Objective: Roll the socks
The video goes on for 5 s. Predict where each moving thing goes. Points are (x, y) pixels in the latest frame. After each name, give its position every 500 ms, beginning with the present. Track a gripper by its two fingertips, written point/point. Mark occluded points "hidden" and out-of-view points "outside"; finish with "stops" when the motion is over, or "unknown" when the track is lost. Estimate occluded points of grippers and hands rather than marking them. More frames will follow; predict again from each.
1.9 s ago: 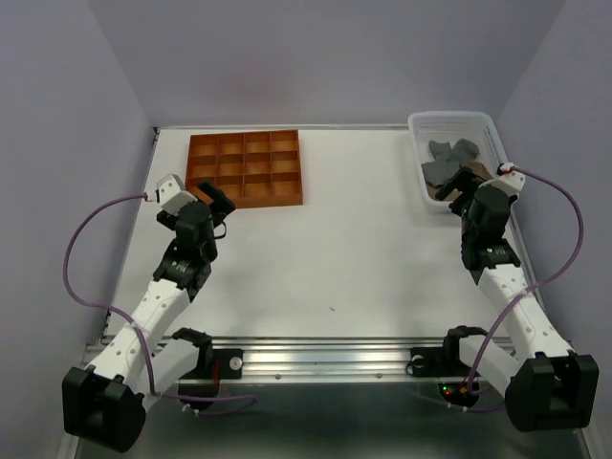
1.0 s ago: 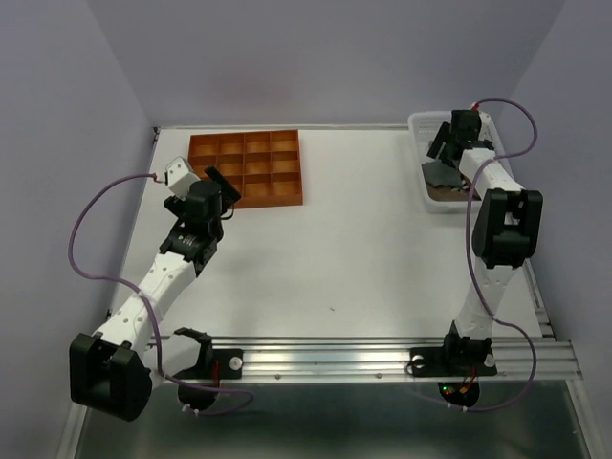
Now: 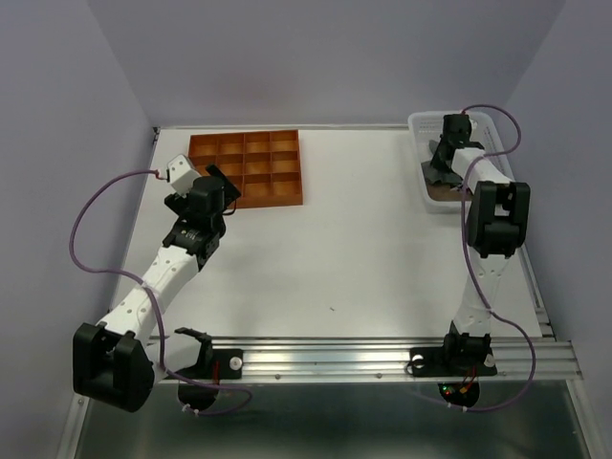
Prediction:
grey sock: (444, 168) (455, 144) (429, 136) (344, 219) (325, 240) (324, 241) (324, 241) (319, 238) (305, 232) (327, 237) (349, 242)
robot's left gripper: (197, 202)/(223, 182) (194, 200)/(220, 180) (196, 200)/(221, 180) (197, 211)/(220, 189) (217, 220)/(242, 202) (274, 258)/(297, 251) (294, 258)/(312, 255) (306, 253)/(306, 253) (256, 239)/(282, 231) (267, 242)/(296, 234) (316, 250)/(342, 250)
robot's right gripper: (443, 168)/(443, 168) (470, 121)/(470, 121) (447, 106)/(447, 106) (328, 222)/(338, 218) (315, 219)/(343, 213) (326, 223)/(346, 222) (327, 222)/(336, 222) (328, 216)/(328, 216) (321, 216)/(321, 216) (349, 217)/(375, 225) (355, 196)/(384, 201)

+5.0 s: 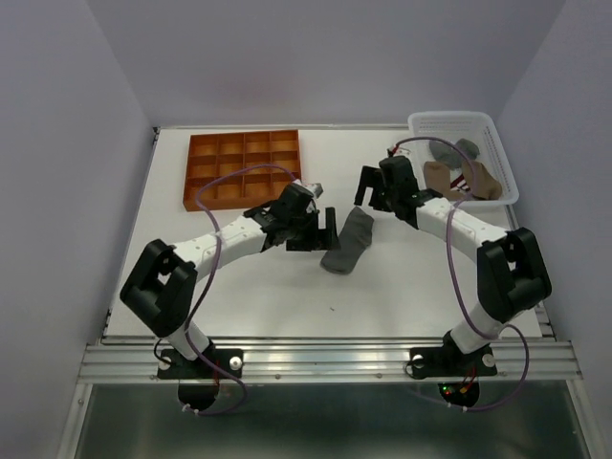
grey sock: (349, 242) (350, 243) (347, 241) (342, 251) (343, 252) (346, 246) (350, 239) (353, 232) stops
robot's left gripper: (312, 248)/(339, 247) (338, 266)/(362, 270) (315, 247)/(340, 248) (302, 234)/(328, 236) (307, 219)/(333, 222) (311, 241)/(337, 243) (331, 229)/(354, 233) (354, 206)/(375, 211) (354, 200)/(376, 206) (339, 171)/(362, 177) (286, 189)/(313, 188)
robot's right gripper: (358, 196)/(387, 202) (335, 210)/(361, 215) (349, 220)/(375, 226) (356, 239)/(379, 251) (359, 235)/(385, 243) (360, 233)/(388, 238) (354, 256)/(381, 261) (333, 266)/(354, 269) (320, 258)/(342, 254) (308, 257)/(328, 250) (309, 261)/(328, 255)

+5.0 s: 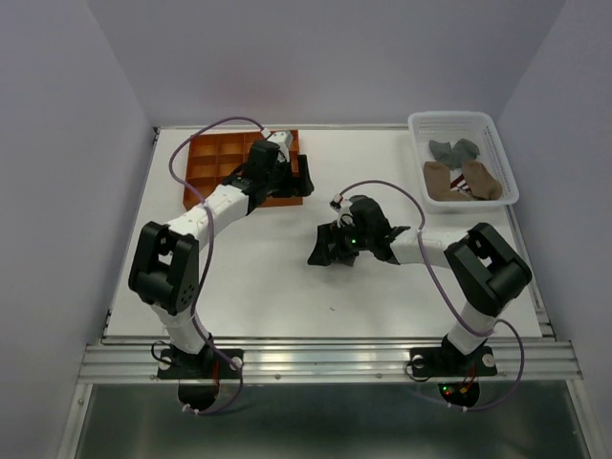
grey sock: (351, 229) (351, 229) (351, 229) (351, 228) (343, 233) (337, 238) stops
robot's left gripper: (286, 188)/(313, 188) (258, 205)/(287, 200) (252, 232)/(279, 223) (253, 234)/(280, 225) (257, 235)/(285, 227) (276, 247)/(300, 240) (294, 262)/(315, 256) (298, 265)/(315, 260) (308, 261)/(311, 260) stops
robot's right gripper: (309, 261)/(328, 255) (315, 240)/(335, 226) (336, 267)/(355, 249) (343, 262)/(349, 255) (336, 262)/(336, 262) (320, 266)/(320, 266) (317, 268)/(317, 268) (317, 270)/(317, 270) (317, 270)/(317, 270) (314, 269)/(319, 269) (324, 257)/(330, 254)

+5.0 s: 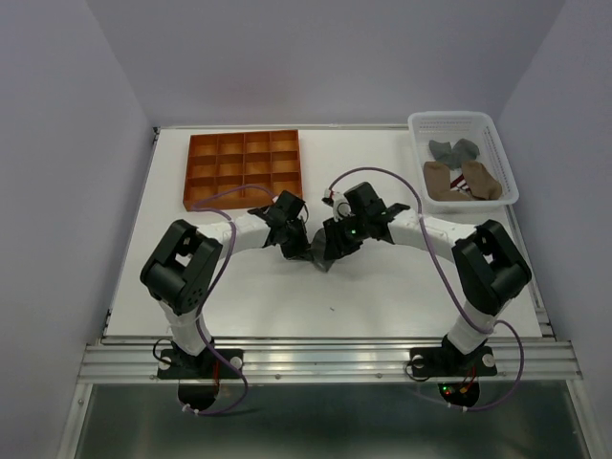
robot's left gripper: (312, 257)/(312, 257) (313, 255)/(313, 255) (315, 253)/(315, 253) (315, 253)/(315, 253) (303, 253)/(319, 245) (277, 240)/(294, 229) (275, 247)/(293, 236) (287, 252)/(305, 243) (295, 256)/(311, 249) (302, 255)/(310, 251) (308, 252)/(309, 252)
robot's right gripper: (323, 260)/(329, 257) (317, 268)/(322, 264) (315, 266)/(320, 262) (319, 264)/(325, 260) (321, 260)/(327, 255) (323, 257)/(326, 255) (318, 262)/(318, 262) (315, 264)/(315, 264) (309, 261)/(309, 261) stops

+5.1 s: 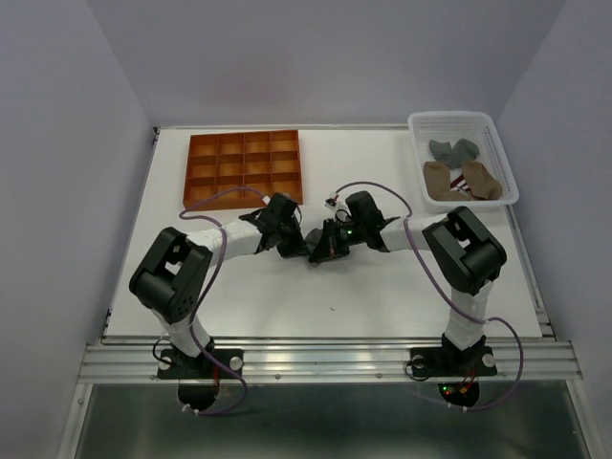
robot's left gripper: (309, 252)/(309, 252) (307, 252)/(307, 252) (307, 253)/(307, 253) (307, 252)/(307, 252) (307, 252)/(307, 252) (303, 254)/(311, 251) (291, 245)/(305, 238) (288, 244)/(301, 237) (299, 248)/(311, 242) (302, 251)/(312, 246) (306, 249)/(314, 245)

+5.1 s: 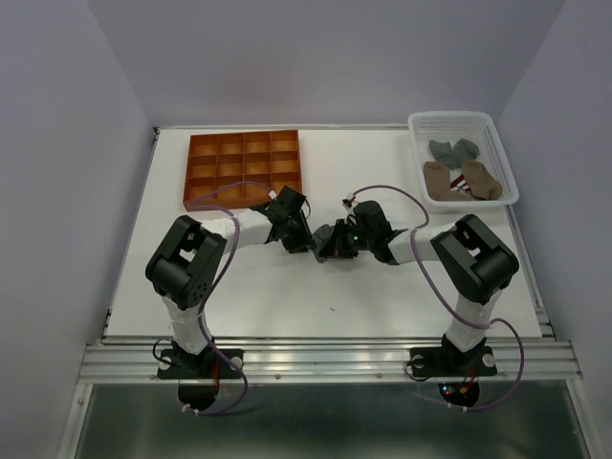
robot's left gripper: (308, 249)/(315, 246) (314, 245)/(315, 244) (316, 244)/(316, 244) (313, 246)/(313, 246) (311, 248)/(311, 248) (311, 249)/(311, 249) (311, 249)/(311, 249) (309, 249)/(309, 249) (296, 231)/(303, 227) (286, 235)/(292, 231) (287, 238)/(293, 234)
robot's right gripper: (319, 254)/(319, 254) (319, 255)/(319, 255) (319, 253)/(323, 253) (321, 245)/(328, 242) (311, 260)/(317, 257) (308, 260)/(315, 256) (308, 259)/(314, 255) (312, 258)/(318, 254) (318, 253)/(320, 251) (316, 252)/(316, 252) (313, 260)/(313, 260)

